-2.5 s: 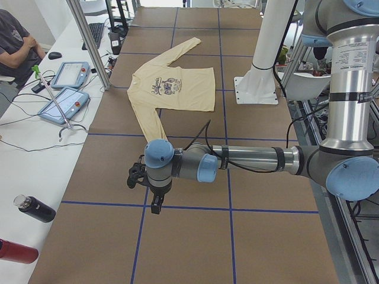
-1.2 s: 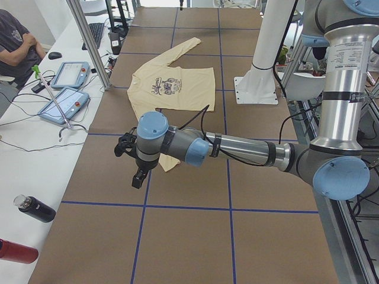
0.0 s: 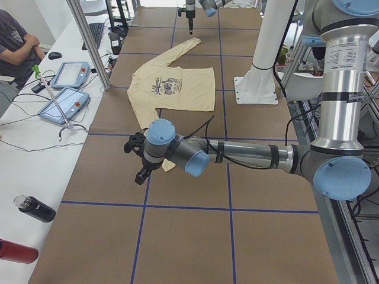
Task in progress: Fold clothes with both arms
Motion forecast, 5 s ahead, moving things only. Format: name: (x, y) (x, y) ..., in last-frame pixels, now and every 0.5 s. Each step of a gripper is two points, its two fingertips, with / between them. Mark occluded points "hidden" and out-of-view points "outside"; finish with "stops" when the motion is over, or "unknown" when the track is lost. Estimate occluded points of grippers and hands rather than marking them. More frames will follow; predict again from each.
robot's right gripper: (192, 35)/(192, 31) (196, 40)/(195, 35) (196, 41)/(196, 37) (196, 41)/(196, 38) (196, 41)/(196, 40) (194, 38)/(194, 37) (187, 31)/(187, 31) (169, 27)/(169, 27) (155, 40)/(155, 40) (154, 65)/(154, 65) (150, 75)/(150, 74)

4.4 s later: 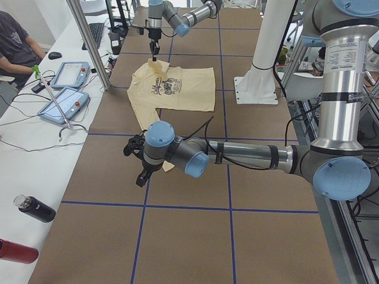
robot's left gripper: (143, 183)/(155, 167) (143, 183)/(155, 167) (143, 183)/(155, 166) (143, 183)/(155, 166) (144, 176)/(153, 159) (153, 164)/(158, 148) (164, 160)/(166, 146) (168, 167)/(168, 153) (169, 172)/(169, 160) (169, 173)/(169, 162) (169, 170)/(169, 165)
robot's right gripper: (155, 61)/(154, 61) (152, 74)/(151, 73) (146, 78)/(146, 78) (146, 80)/(144, 75) (152, 73)/(151, 67) (160, 55)/(160, 49) (167, 42)/(168, 36) (171, 40)/(171, 34) stops

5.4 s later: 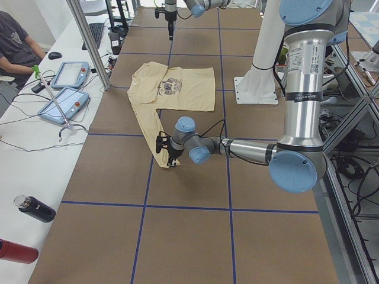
yellow long-sleeved shirt: (166, 96) (166, 95) (166, 94) (167, 91) (168, 89) stops
robot's left gripper: (169, 165)/(169, 165) (171, 149)/(171, 149) (154, 117)/(154, 116) (148, 82)/(148, 82) (164, 56)/(164, 56) (166, 57)/(166, 57) (170, 59)/(170, 59) (173, 57)/(173, 50) (169, 71)/(169, 58) (171, 80)/(171, 66) (181, 78)/(181, 65)
robot's right gripper: (172, 41)/(172, 34) (172, 40)/(172, 34) (176, 39)/(176, 33) (178, 38)/(178, 31) (178, 35)/(179, 29) (177, 34)/(178, 28) (177, 35)/(178, 28) (177, 36)/(178, 29) (176, 36)/(176, 30) (178, 35)/(179, 30) (188, 33)/(189, 28)

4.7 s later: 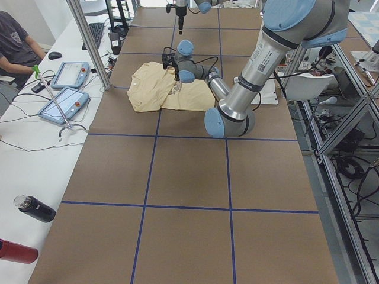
robot's left gripper: (175, 79)/(174, 66) (184, 80)/(184, 67) (188, 79)/(189, 67) (190, 77)/(191, 64) (190, 75)/(191, 62) (190, 75)/(191, 62) (190, 75)/(191, 62) (190, 75)/(191, 62) (190, 76)/(191, 63) (198, 89)/(198, 76) (202, 106)/(202, 95)
robot's right gripper: (181, 35)/(182, 30) (191, 33)/(192, 28) (203, 47)/(203, 42) (213, 63)/(213, 57) (212, 71)/(212, 64) (212, 72)/(211, 66) (212, 72)/(212, 67) (212, 71)/(212, 69) (213, 69)/(213, 69) (212, 66)/(212, 66) (210, 64)/(210, 64)

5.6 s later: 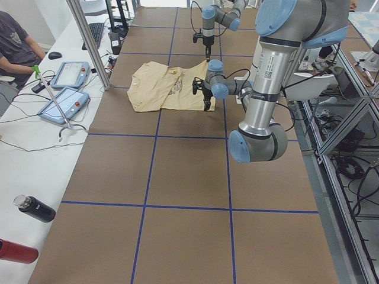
yellow long-sleeved shirt: (170, 88) (170, 88) (170, 88) (170, 88) (170, 88) (170, 88) (170, 87) (170, 86) (176, 86) (186, 86) (194, 87)
robot's left gripper: (205, 111)/(205, 102) (208, 112)/(208, 104) (210, 112)/(209, 105) (212, 112)/(211, 106) (214, 111)/(213, 106) (214, 110)/(214, 107) (214, 109)/(214, 107) (214, 106)/(214, 106) (222, 94)/(222, 94) (240, 86)/(240, 85) (242, 81)/(242, 81)
robot's right gripper: (209, 62)/(209, 62) (208, 62)/(208, 62) (207, 61)/(207, 61) (207, 61)/(207, 61) (206, 61)/(206, 60) (206, 60)/(206, 60) (206, 60)/(206, 60) (205, 59)/(205, 59) (209, 54)/(209, 54) (220, 50)/(220, 50) (219, 45)/(219, 45)

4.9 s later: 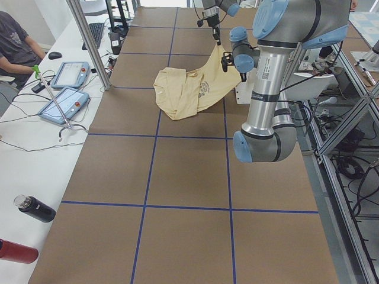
yellow long-sleeved shirt: (195, 86) (187, 89) (180, 91) (179, 91) (179, 92) stops
robot's left gripper: (244, 82)/(244, 82) (222, 75)/(222, 75) (198, 78)/(198, 78) (191, 78)/(191, 77) (184, 83)/(184, 83) (175, 93)/(175, 93) (167, 97)/(167, 97) (164, 101)/(164, 101) (163, 103)/(163, 103) (166, 102)/(166, 102) (167, 104)/(167, 103)
robot's right gripper: (221, 46)/(221, 46) (201, 41)/(201, 41) (190, 43)/(190, 43) (185, 44)/(185, 44) (177, 48)/(177, 48) (168, 56)/(168, 56) (165, 59)/(165, 59) (164, 60)/(164, 60) (163, 61)/(163, 61) (165, 64)/(165, 64) (165, 65)/(165, 65)

